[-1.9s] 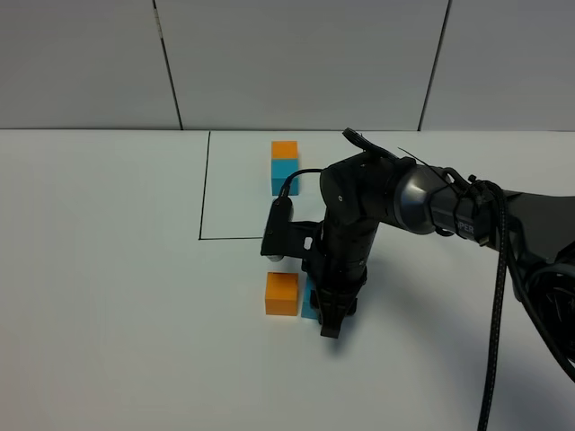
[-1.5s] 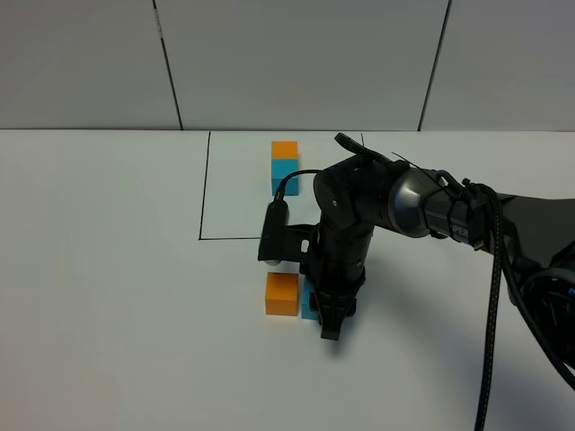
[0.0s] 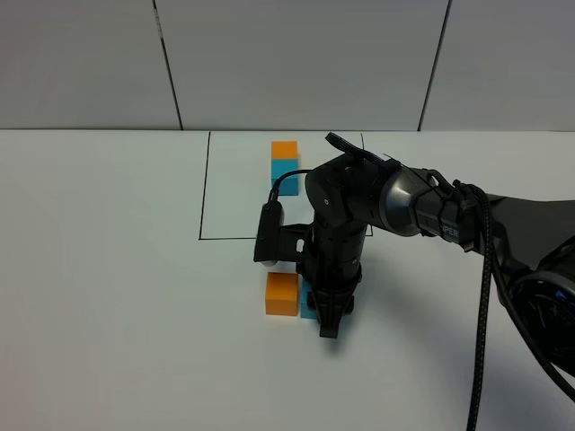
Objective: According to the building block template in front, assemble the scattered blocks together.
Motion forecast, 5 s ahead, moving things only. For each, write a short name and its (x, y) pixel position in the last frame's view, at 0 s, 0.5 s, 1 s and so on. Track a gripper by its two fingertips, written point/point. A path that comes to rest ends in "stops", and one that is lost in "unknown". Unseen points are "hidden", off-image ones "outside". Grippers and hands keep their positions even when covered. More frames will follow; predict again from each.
black robot gripper: (323, 316)/(324, 286) (323, 316)/(324, 286) (321, 316)/(323, 285) (321, 317)/(322, 281) (322, 320)/(322, 276) (323, 322)/(323, 269) (336, 281)/(344, 244) (348, 240)/(365, 218) (361, 199)/(386, 192) (405, 197)/(433, 189) (351, 261)/(363, 234)

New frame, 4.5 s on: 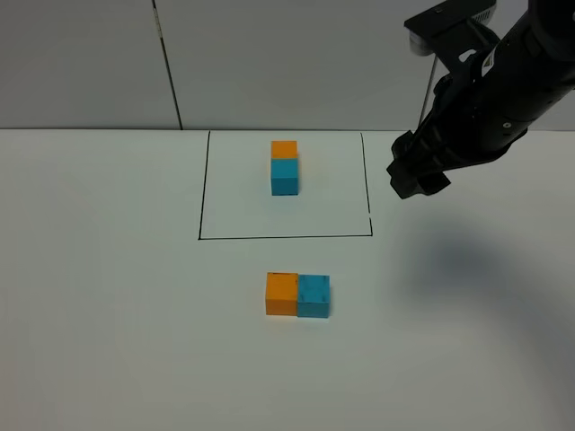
orange cube: (282, 294) (282, 294) (282, 294) (282, 294) (282, 294) (282, 294) (282, 294) (282, 298) (276, 279) hidden hidden
blue cube: (314, 296) (314, 296) (314, 296) hidden hidden hidden (314, 297) (314, 301) (306, 294) (293, 272) (293, 262)
black robot gripper: (407, 195)/(436, 188) (353, 258)/(366, 232) (314, 306)/(316, 263) (306, 319)/(309, 267) (304, 324)/(307, 270) (301, 327)/(305, 272) (298, 326)/(301, 274) (293, 322)/(298, 287) (280, 305)/(297, 277) (266, 271)/(300, 255) (269, 251)/(312, 249)

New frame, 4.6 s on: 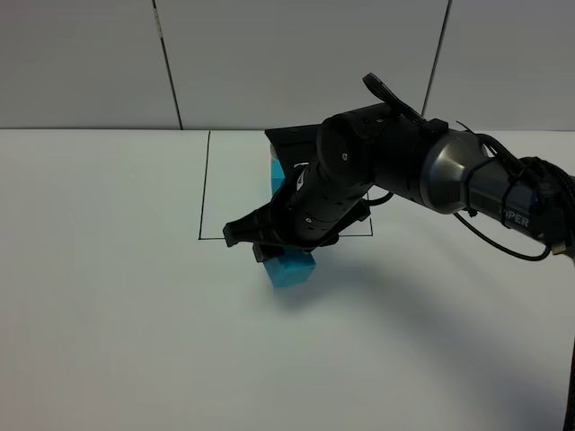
blue cube: (288, 264) (294, 261) (304, 290) (304, 303) (304, 302) (298, 305) (295, 306) stops
black robot gripper: (261, 259)/(301, 247) (272, 248)/(316, 250) (281, 277)/(323, 278) (282, 292)/(324, 292) (283, 293)/(323, 292) (277, 296)/(319, 295) (272, 297)/(319, 298) (262, 296)/(329, 297) (255, 283)/(330, 283) (249, 244)/(330, 246) (304, 221)/(384, 210)

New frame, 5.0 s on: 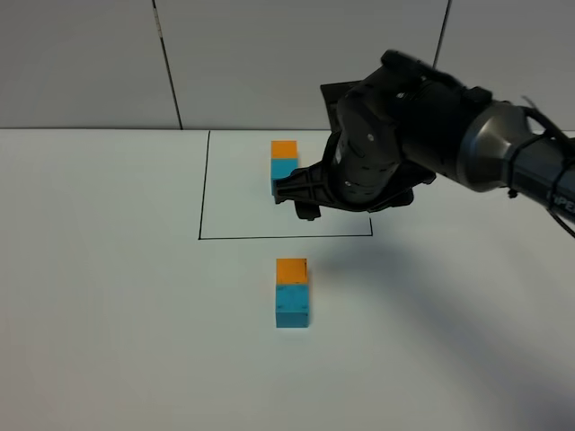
black robot gripper: (309, 219)/(388, 207) (408, 168)/(485, 164) (511, 158)/(573, 154) outside outside outside outside outside outside outside outside

